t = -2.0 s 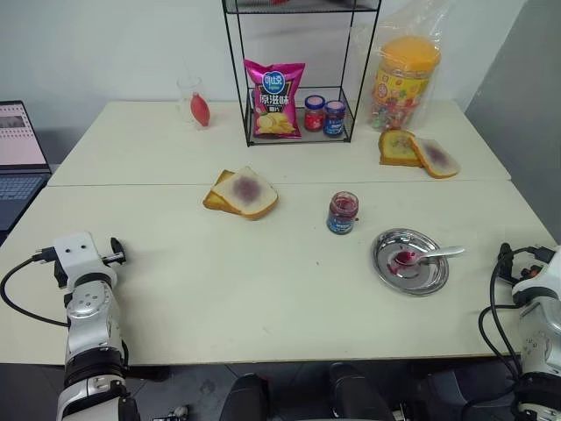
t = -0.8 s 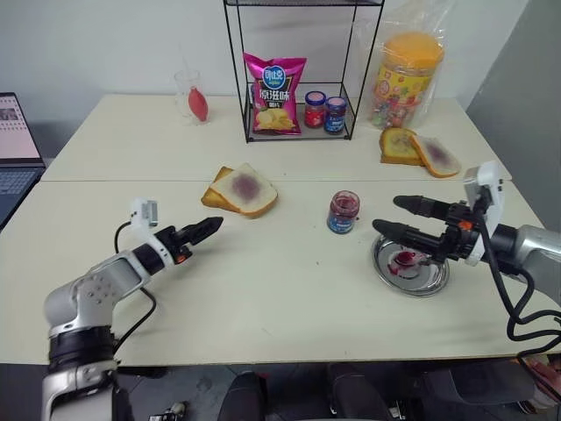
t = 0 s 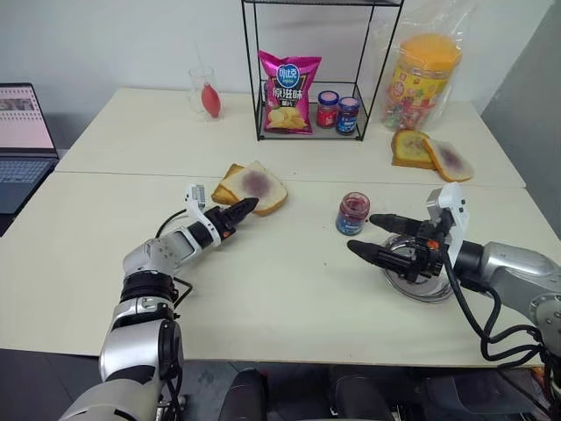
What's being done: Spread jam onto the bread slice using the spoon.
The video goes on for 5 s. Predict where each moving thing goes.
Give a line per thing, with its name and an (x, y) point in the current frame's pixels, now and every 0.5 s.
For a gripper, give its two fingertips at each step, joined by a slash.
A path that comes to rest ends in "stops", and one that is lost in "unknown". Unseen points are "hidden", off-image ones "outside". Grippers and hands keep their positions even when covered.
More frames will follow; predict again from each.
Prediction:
white bread slice: (254, 188) (256, 186) (256, 187) (295, 274) (306, 269) (291, 266) (286, 264) (292, 264) (282, 265) stops
left gripper: (259, 199)/(252, 209) (259, 203)/(254, 210) (260, 202)/(256, 207) (281, 290)/(278, 292) (283, 283)/(280, 285) (264, 274)/(261, 278) (248, 268)/(251, 276) (263, 223)/(270, 253) (312, 215)/(317, 257) (317, 224)/(322, 266) (319, 223)/(324, 267)
right gripper: (347, 243)/(368, 218) (346, 242)/(368, 219) (348, 245)/(370, 220) (359, 248)/(380, 222) (359, 247)/(379, 222) (359, 249)/(379, 224) (361, 254)/(380, 230) (430, 267)/(437, 262) (455, 256)/(458, 263) (448, 234)/(451, 257) (446, 229)/(449, 250)

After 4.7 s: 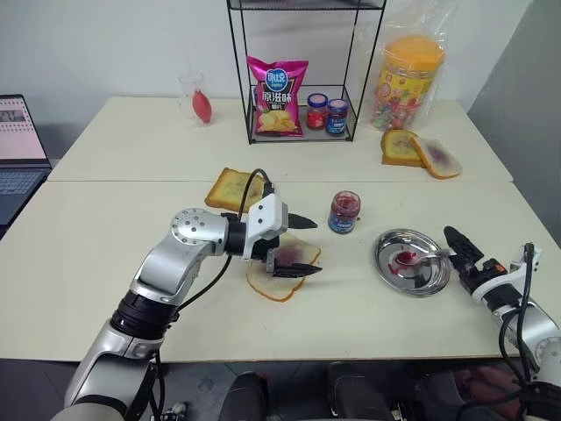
metal spoon: (429, 256) (425, 253) (425, 245) (415, 210) (383, 176) (364, 185) (355, 193) (352, 199) (352, 197) (354, 192) (357, 187)
left gripper: (318, 225)/(323, 268) (319, 222)/(324, 266) (315, 217)/(322, 259) (302, 203)/(312, 243) (292, 192)/(305, 228) (291, 192)/(304, 229) (290, 190)/(303, 227) stops
right gripper: (445, 227)/(450, 253) (447, 230)/(449, 248) (451, 224)/(451, 237) (442, 182)/(443, 195) (404, 139)/(407, 155) (371, 150)/(377, 165) (350, 164)/(358, 175) (342, 174)/(351, 184) (351, 169)/(358, 181) (362, 160)/(367, 173) (369, 154)/(374, 168)

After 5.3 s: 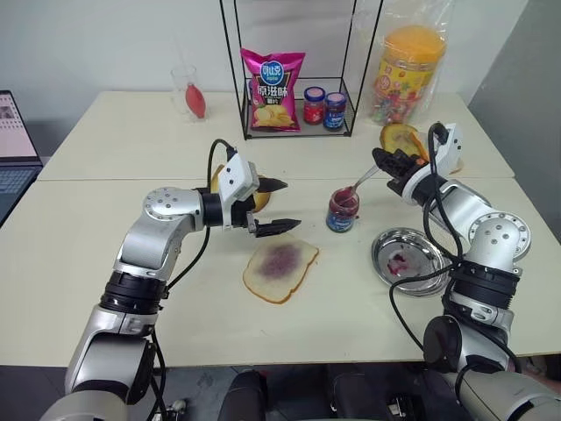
metal spoon: (359, 182) (364, 181) (330, 206) (295, 232) (273, 237) (270, 247) (275, 246) (291, 229) (282, 244) (289, 238) (300, 226)
left gripper: (288, 185)/(302, 221) (288, 185)/(302, 222) (267, 228)/(281, 266) (245, 271)/(261, 310) (237, 277)/(256, 313) (233, 287)/(257, 322) (238, 286)/(261, 324) (238, 279)/(260, 316) (238, 284)/(259, 320) stops
right gripper: (373, 150)/(378, 164) (384, 148)/(387, 162) (334, 172)/(339, 183) (285, 196)/(291, 204) (261, 203)/(267, 211) (259, 218)/(265, 225) (263, 220)/(269, 227) (280, 200)/(286, 208) (277, 210)/(283, 217) (287, 203)/(292, 211) (298, 192)/(303, 200)

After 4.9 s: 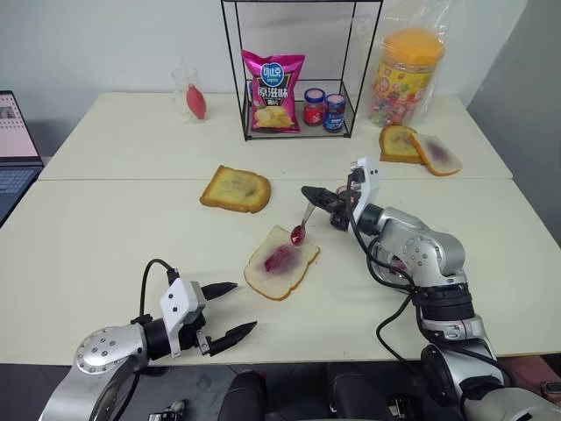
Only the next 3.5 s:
metal spoon: (303, 223) (286, 241) (283, 233) (311, 216) (401, 236) (434, 249) stops
left gripper: (238, 284)/(258, 321) (241, 283)/(260, 320) (244, 276)/(264, 312) (256, 261)/(272, 302) (312, 240)/(319, 285) (338, 233)/(346, 277) (340, 235)/(349, 278) (336, 231)/(347, 273)
right gripper: (302, 189)/(307, 197) (284, 205)/(289, 213) (283, 197)/(288, 205) (312, 171)/(318, 180) (415, 197)/(420, 210) (457, 219)/(459, 233) (451, 220)/(456, 239) (450, 217)/(457, 240)

